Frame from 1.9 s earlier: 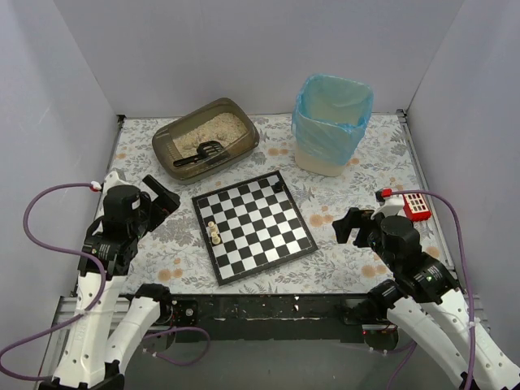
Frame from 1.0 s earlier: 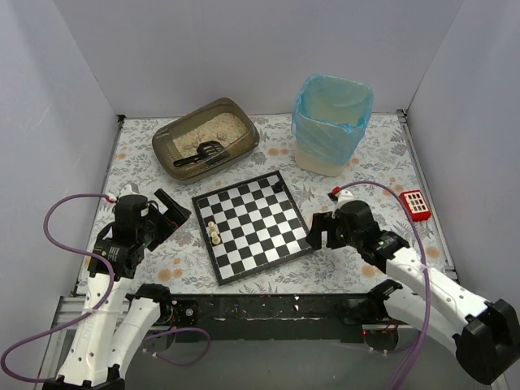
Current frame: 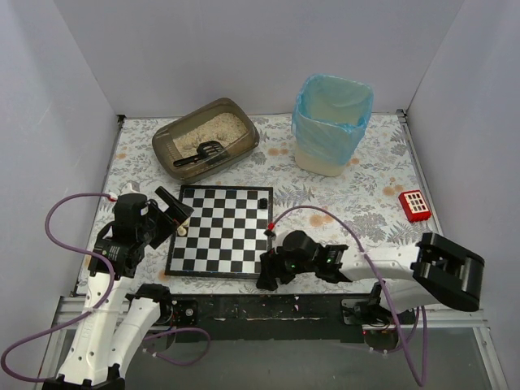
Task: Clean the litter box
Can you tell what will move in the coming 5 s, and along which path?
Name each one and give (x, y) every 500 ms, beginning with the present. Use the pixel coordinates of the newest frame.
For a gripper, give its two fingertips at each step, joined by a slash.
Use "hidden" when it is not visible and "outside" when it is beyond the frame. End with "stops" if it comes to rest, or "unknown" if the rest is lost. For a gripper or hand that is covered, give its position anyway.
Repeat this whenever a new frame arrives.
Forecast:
black and white chessboard: (221, 232) (214, 233) (209, 233) (193, 236) (159, 241) (151, 241) (149, 241) stops
brown litter box: (206, 140) (206, 140) (206, 140) (206, 140) (206, 140) (206, 140) (206, 140) (206, 140) (218, 150) (237, 161) (250, 172)
black slotted scoop: (201, 153) (201, 153) (201, 153) (201, 153) (201, 153) (201, 153) (201, 153) (201, 153) (220, 162) (242, 174) (258, 187)
cream chess piece: (185, 222) hidden hidden hidden hidden hidden hidden (112, 226) stops
cream chess piece: (181, 231) (176, 230) (174, 229) hidden hidden hidden hidden (108, 236) stops
black chess piece: (262, 203) (257, 207) (253, 208) (237, 209) (205, 216) (197, 214) (195, 214) (195, 214) (195, 214) hidden hidden
robot's left gripper: (171, 229)/(192, 208) (168, 229)/(189, 208) (166, 228)/(188, 208) (166, 229)/(188, 209) (166, 229)/(189, 210) (169, 221)/(192, 203) (207, 149)/(229, 142) (231, 155)/(248, 160) (252, 157)/(261, 160) (271, 161)/(281, 161) (286, 174)/(296, 172)
robot's right gripper: (256, 285)/(269, 275) (251, 275)/(270, 263) (264, 229)/(280, 224) (236, 222)/(245, 221) (199, 228)/(209, 228) (193, 227)/(212, 226) (259, 230)/(281, 222) (290, 245)/(312, 233) (294, 248)/(317, 238) (299, 250)/(322, 241) (305, 251)/(327, 244)

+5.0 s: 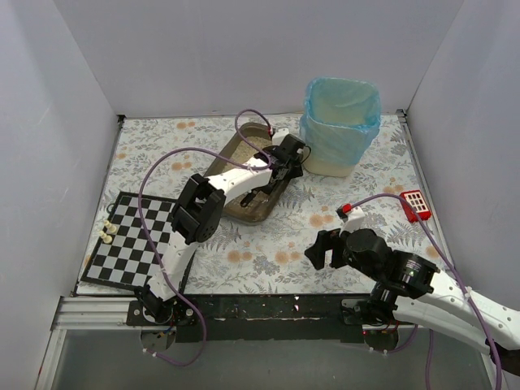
brown litter box: (251, 173) (262, 203) (261, 210) (259, 210) (259, 210) (263, 211) (273, 214) (277, 217) stops
black slotted scoop: (258, 188) (275, 216) (269, 223) (268, 221) (268, 221) (272, 222) (281, 225) (283, 227) (284, 228) (284, 228) (281, 220)
beige litter clump: hidden (249, 211) (249, 217) (248, 215) (248, 215) (251, 218) (258, 223) (263, 228) stops
robot's left gripper: (286, 175)/(296, 173) (294, 195)/(304, 190) (289, 197)/(315, 182) (263, 168)/(293, 157) (220, 174)/(247, 164) (225, 189)/(236, 184) (232, 211)/(240, 208) (233, 232)/(254, 220) (219, 223)/(244, 205) (199, 231)/(224, 213) (207, 223)/(234, 209)
robot's right gripper: (305, 251)/(328, 244) (311, 253)/(334, 246) (307, 260)/(329, 249) (290, 250)/(313, 239) (289, 224)/(311, 222) (288, 227)/(302, 224) (303, 222)/(316, 217) (304, 207)/(325, 198) (280, 233)/(297, 223) (281, 241)/(294, 236) (286, 233)/(291, 232)

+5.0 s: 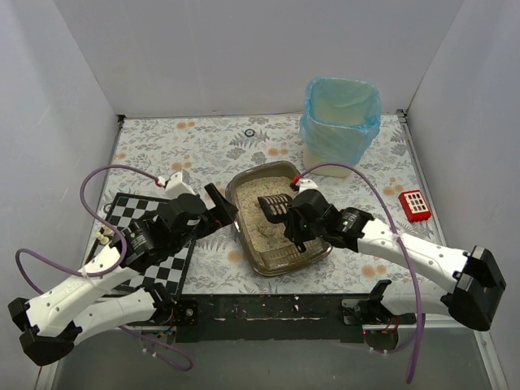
black slotted scoop: (281, 219) (296, 191) (293, 189) (291, 187) (292, 184) (292, 181) (273, 191) (269, 200) (272, 204) (274, 207) (281, 211)
robot's left gripper: (209, 221)/(236, 208) (231, 204)/(256, 195) (271, 192)/(285, 181) (281, 180)/(285, 175) (285, 175)/(288, 172) (283, 173)/(284, 173) (258, 191)/(258, 190) (247, 203)/(249, 202) (249, 206)/(250, 205) (250, 209)/(251, 208) (241, 217)/(267, 200)
robot's right gripper: (286, 233)/(291, 232) (296, 208)/(299, 208) (290, 211)/(291, 212) (293, 208)/(292, 210) (293, 205)/(292, 206) (293, 204)/(292, 206) (299, 204)/(309, 207) (292, 227)/(301, 226) (284, 238)/(289, 243) (283, 234)/(285, 237) (285, 238)/(285, 238)

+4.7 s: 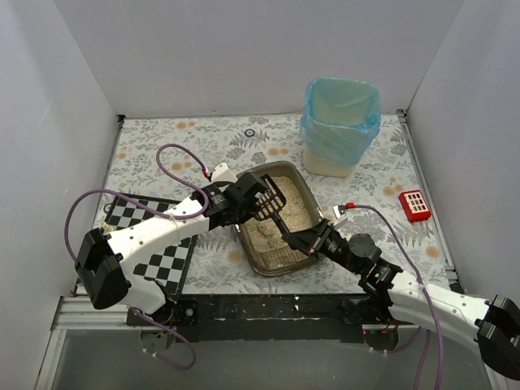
black slotted scoop: (275, 208) (286, 213) (295, 219) (300, 228) (291, 226) (280, 216) (271, 206) (269, 199) (273, 197) (279, 202) (284, 198)
beige litter clump: (265, 230) (265, 230) (265, 230) (265, 230) (262, 229) (262, 212) (262, 197) (263, 187) (267, 185) (272, 189) (276, 186)
robot's left gripper: (250, 210)/(251, 209) (241, 214)/(266, 195) (228, 198)/(255, 184) (230, 205)/(257, 195) (230, 209)/(257, 202) (235, 212)/(254, 207) (236, 211)/(249, 207) (234, 212)/(247, 207) (226, 216)/(252, 205) (227, 219)/(251, 207) (230, 220)/(254, 207)
robot's right gripper: (283, 235)/(284, 236) (290, 234)/(291, 234) (307, 242)/(308, 243) (306, 235)/(307, 236) (297, 233)/(298, 233) (285, 225)/(286, 225) (271, 216)/(271, 216) (270, 211)/(270, 212) (279, 215)/(280, 216) (289, 228)/(289, 228) (288, 226)/(288, 227)

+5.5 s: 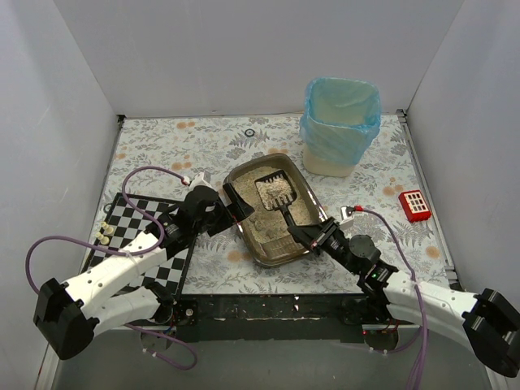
beige litter clump: (274, 188) (271, 191) (271, 188) (271, 188) (269, 191) (268, 185) (274, 185) (273, 189) (269, 194) (265, 199) (264, 199)
robot's left gripper: (229, 221)/(253, 208) (229, 222)/(252, 209) (225, 222)/(247, 209) (222, 221)/(243, 207) (220, 222)/(241, 207) (216, 225)/(237, 210) (215, 227)/(237, 212) (216, 227)/(238, 212) (217, 226)/(240, 212) (224, 225)/(247, 211) (224, 222)/(245, 208)

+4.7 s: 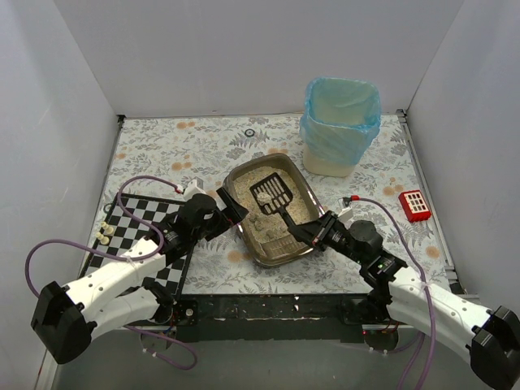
black slotted scoop: (278, 204) (279, 205) (295, 157) (317, 119) (344, 103) (354, 97) (353, 96) (355, 89) (314, 166) (296, 182) (285, 179)
beige litter clump: (263, 197) (264, 200) (280, 150) (304, 113) (334, 104) hidden hidden hidden hidden hidden hidden
robot's left gripper: (224, 224)/(246, 210) (224, 222)/(245, 208) (224, 223)/(247, 210) (226, 226)/(249, 213) (228, 223)/(253, 211) (231, 218)/(257, 207) (232, 217)/(258, 206) (231, 216)/(256, 206) (229, 220)/(253, 211) (232, 219)/(248, 213) (231, 221)/(246, 216)
robot's right gripper: (290, 228)/(290, 228) (290, 230)/(291, 230) (289, 198)/(289, 199) (337, 117)/(337, 117) (350, 117)/(351, 117) (356, 120)/(357, 120) (365, 128)/(366, 127) (366, 122)/(367, 122) (315, 199)/(315, 199) (292, 204)/(293, 204) (294, 200)/(295, 200)

